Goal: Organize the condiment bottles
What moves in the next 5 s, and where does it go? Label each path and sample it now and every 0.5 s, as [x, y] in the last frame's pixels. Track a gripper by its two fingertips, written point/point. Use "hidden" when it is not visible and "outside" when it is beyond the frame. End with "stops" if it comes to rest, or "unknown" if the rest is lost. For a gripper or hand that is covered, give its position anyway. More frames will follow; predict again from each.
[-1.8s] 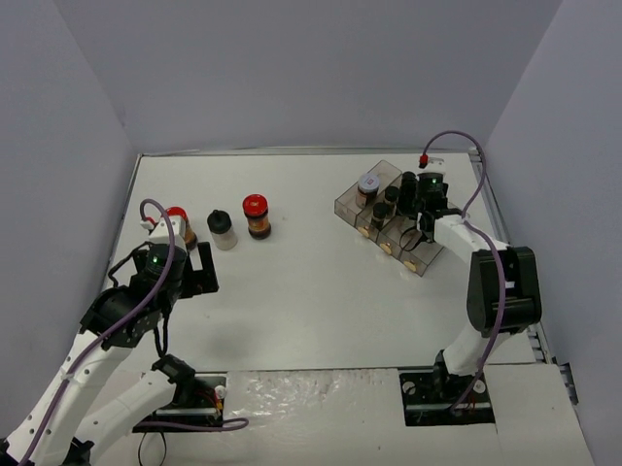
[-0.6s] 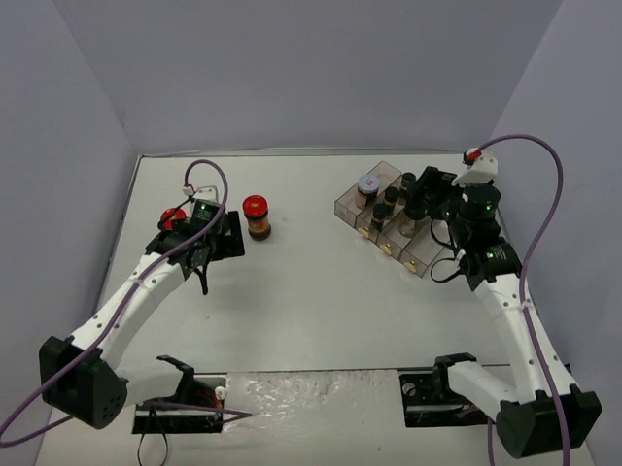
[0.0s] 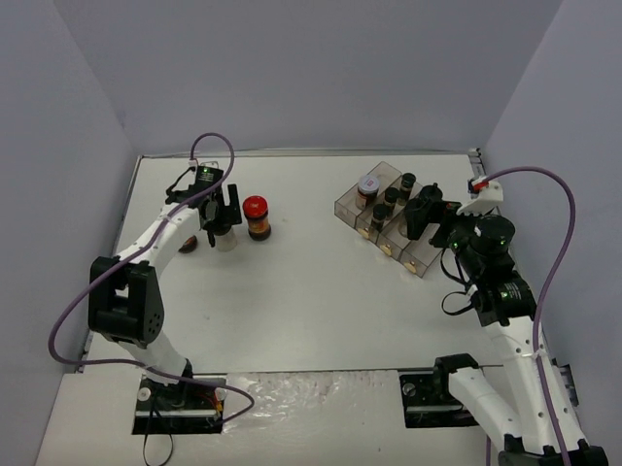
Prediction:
black-capped white powder bottle: [222, 230] [227, 232] [264, 254] [296, 258] [306, 257] [308, 257] [308, 257] [308, 257] [310, 256] [361, 224] [399, 215]
robot's left gripper: [204, 224]/[235, 219] [215, 221]/[232, 218] [235, 244]/[254, 244] [291, 244]/[309, 249] [305, 243]/[324, 249] [290, 226]/[324, 235] [197, 255]/[235, 254] [169, 286]/[207, 280] [171, 290]/[208, 283] [175, 285]/[213, 280] [176, 284]/[214, 279]
robot's right gripper: [407, 213]/[441, 214] [407, 216]/[441, 217] [402, 218]/[436, 219] [399, 220]/[432, 219] [394, 228]/[427, 224] [387, 222]/[419, 214] [325, 251]/[350, 232] [293, 263]/[315, 241] [298, 253]/[311, 241] [336, 223]/[354, 216] [397, 207]/[417, 210]

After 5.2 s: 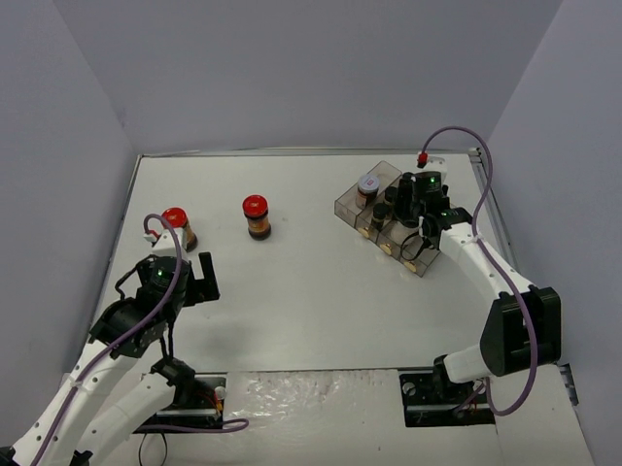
black-capped white powder bottle: [406, 218] [400, 227] [399, 228] [399, 229] hidden hidden [399, 229] [399, 229] [399, 229] hidden [399, 229]
red-lidded sauce jar: [257, 217] [257, 217] [257, 217] [257, 217] [257, 217] [257, 217] [257, 217] [258, 217] [277, 231] [331, 221] [417, 210]
robot's left gripper: [176, 284]/[213, 279] [175, 284]/[213, 279] [175, 284]/[213, 279] [176, 284]/[214, 279] [179, 278]/[217, 274] [177, 276]/[215, 271] [175, 279]/[213, 274] [173, 281]/[212, 276] [174, 280]/[213, 274] [182, 267]/[220, 262] [188, 264]/[226, 259]
robot's right gripper: [399, 210]/[418, 212] [395, 216]/[413, 218] [389, 220]/[414, 223] [367, 199]/[400, 194] [285, 199]/[308, 178] [251, 213]/[267, 189] [244, 226]/[257, 204] [245, 222]/[254, 207] [263, 232]/[274, 217] [322, 215]/[341, 204] [430, 189]/[454, 193]

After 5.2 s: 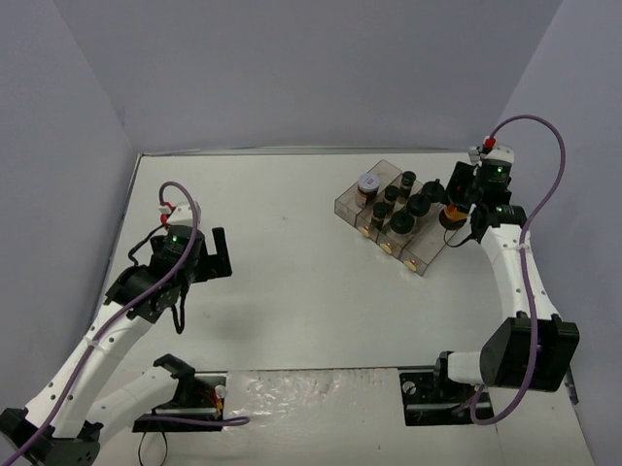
red-lidded sauce jar: [458, 205] [455, 204] [455, 207] [450, 214] stops
red-lidded sauce jar: [179, 229] [179, 229] [179, 229] [179, 229] hidden hidden hidden [179, 229] [190, 229] [216, 230] [307, 238]
robot's left gripper: [188, 264]/[226, 260] [187, 268]/[224, 263] [181, 275]/[219, 269] [180, 278]/[217, 271] [184, 274]/[221, 268] [162, 247]/[196, 233] [159, 221]/[190, 209] [163, 226]/[193, 215] [170, 228]/[190, 222] [211, 225]/[233, 224] [298, 231]/[319, 239]
robot's right gripper: [448, 194]/[470, 201] [451, 190]/[473, 198] [447, 193]/[467, 200] [442, 205]/[462, 211] [449, 182]/[481, 195] [439, 175]/[475, 184] [414, 194]/[448, 198] [411, 198]/[444, 201] [411, 201]/[443, 204] [409, 205]/[441, 206] [406, 208]/[438, 207]

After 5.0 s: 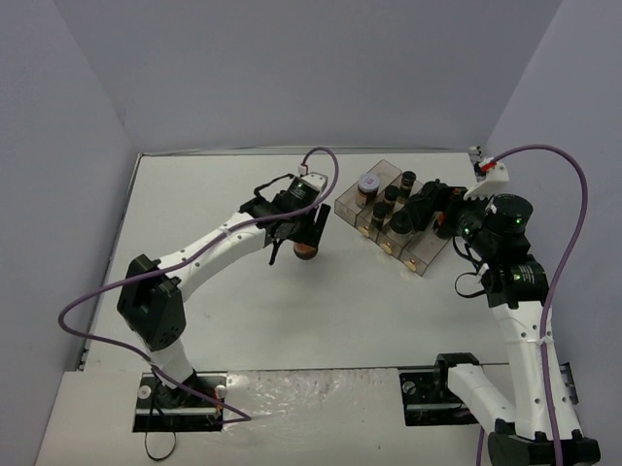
red-lidded sauce jar: [305, 236] [321, 252] [324, 254] [324, 254] [324, 254] [324, 254] [343, 246] [371, 233] [403, 224] [436, 226] [431, 234]
robot's left gripper: [296, 230]/[316, 237] [318, 249]/[337, 258] [313, 240]/[343, 255] [234, 215]/[271, 218] [160, 262]/[199, 256] [153, 276]/[193, 269] [154, 275]/[193, 268] stops
robot's right gripper: [406, 208]/[438, 207] [404, 215]/[437, 211] [402, 216]/[434, 211] [386, 214]/[418, 203] [327, 249]/[353, 230] [310, 264]/[334, 244] [311, 255]/[327, 243] [330, 251]/[348, 241] [411, 218]/[434, 220] [428, 219]/[450, 224] [423, 229]/[444, 234]

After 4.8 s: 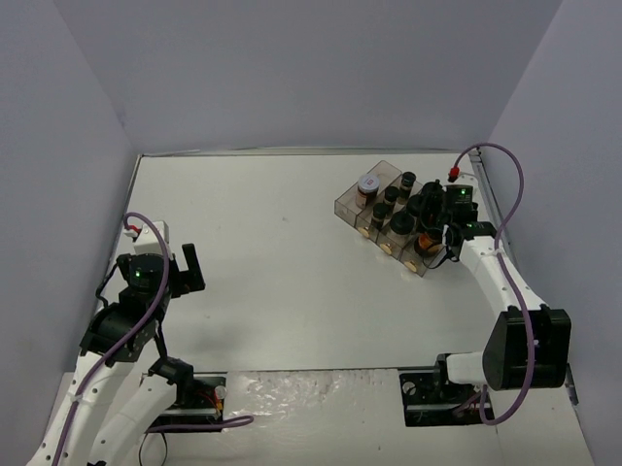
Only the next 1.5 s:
robot's left gripper: [158, 273]/[197, 267] [158, 274]/[197, 268] [160, 273]/[199, 268] [153, 246]/[194, 242]
robot's right gripper: [425, 224]/[446, 229] [419, 228]/[444, 235] [435, 200]/[471, 210] [480, 228]/[527, 238]

